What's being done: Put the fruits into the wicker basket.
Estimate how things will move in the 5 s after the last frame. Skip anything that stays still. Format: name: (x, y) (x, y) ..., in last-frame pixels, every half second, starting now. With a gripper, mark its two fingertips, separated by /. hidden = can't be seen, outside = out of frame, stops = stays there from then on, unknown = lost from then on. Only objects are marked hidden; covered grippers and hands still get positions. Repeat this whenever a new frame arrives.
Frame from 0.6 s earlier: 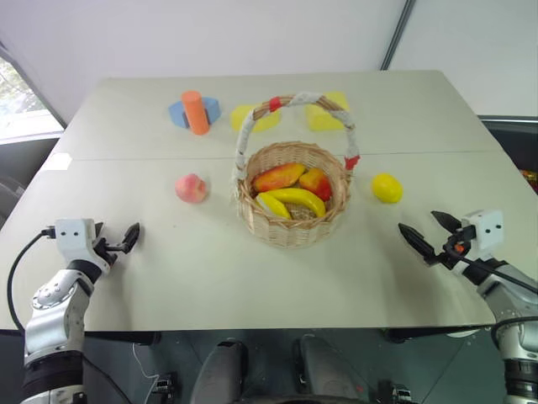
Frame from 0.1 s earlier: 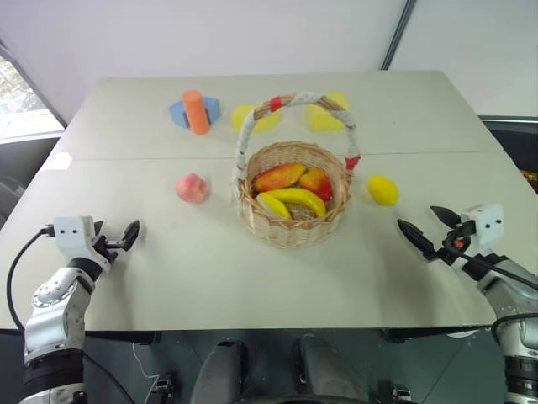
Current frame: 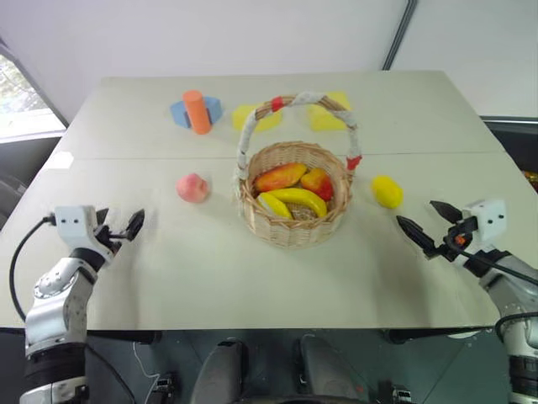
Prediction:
pink peach: (192, 188) (191, 187) (191, 184) (190, 176) (294, 185) (323, 184) (323, 184) (322, 184) (321, 184) (319, 183) (372, 167)
yellow lemon: (388, 192) (388, 191) (390, 191) (394, 192) (394, 192) (388, 189) (392, 187) (365, 187) (326, 190) (288, 193) (339, 169)
wicker basket: (295, 185) (295, 185) (295, 185) (295, 185) (295, 185) (295, 185) (295, 185) (295, 185) (295, 185) (295, 185) (347, 159)
left gripper: (108, 208)/(143, 210) (145, 194)/(178, 199) (175, 181)/(206, 190) (177, 170)/(205, 186) (285, 167)/(308, 204) (264, 177)/(282, 215) (255, 180)/(274, 218) (246, 182)/(266, 218) (238, 182)/(259, 218) (231, 183)/(252, 217) (235, 179)/(256, 213)
right gripper: (396, 215)/(430, 200) (352, 221)/(378, 188) (319, 224)/(340, 178) (331, 218)/(353, 174) (351, 206)/(377, 169) (380, 191)/(414, 178) (377, 189)/(403, 179) (369, 187)/(396, 173) (356, 187)/(383, 167) (342, 187)/(370, 161) (395, 154)/(413, 140)

